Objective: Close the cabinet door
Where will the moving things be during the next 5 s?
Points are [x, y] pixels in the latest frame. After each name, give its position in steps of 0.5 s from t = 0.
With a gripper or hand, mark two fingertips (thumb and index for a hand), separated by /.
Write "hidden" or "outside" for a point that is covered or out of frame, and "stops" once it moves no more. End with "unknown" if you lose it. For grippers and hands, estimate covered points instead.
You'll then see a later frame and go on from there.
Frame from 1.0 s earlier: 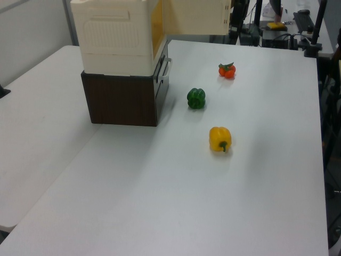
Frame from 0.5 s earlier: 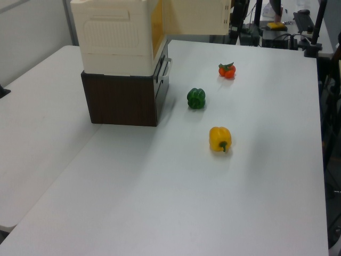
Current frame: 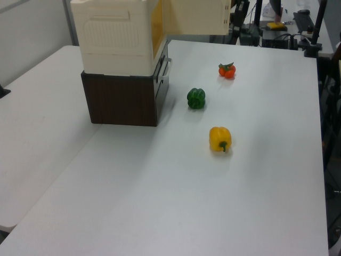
cream cabinet door: [197, 12] [197, 12] [197, 12] [197, 12] [197, 12] [196, 14] [193, 17] [186, 21] [175, 23] [163, 24] [159, 25]
black robot gripper: [232, 44]/[233, 41] [256, 39]/[256, 36] [265, 14]/[267, 14] outside [226, 6]/[225, 4] [220, 11]/[219, 9] [211, 15]/[210, 13] [199, 19]/[198, 17] [186, 24]/[185, 22] [169, 23]/[167, 20] [160, 22]/[158, 19]
human hand: outside outside outside outside outside outside [339, 28]/[340, 23] [334, 28]/[338, 20] [330, 26]/[335, 18] [326, 24]/[331, 16] [324, 24]/[330, 16]

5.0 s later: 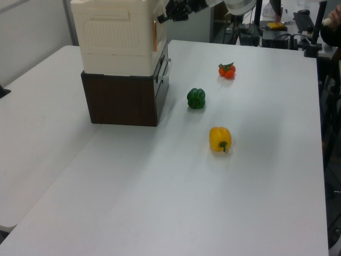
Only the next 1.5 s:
black robot gripper: [160, 22]/[158, 19] [160, 22]/[158, 19] [186, 29]/[185, 26] [230, 34]/[231, 32]
human hand: [323, 23]/[329, 15] [331, 29]/[335, 20] [338, 26]/[340, 21] outside

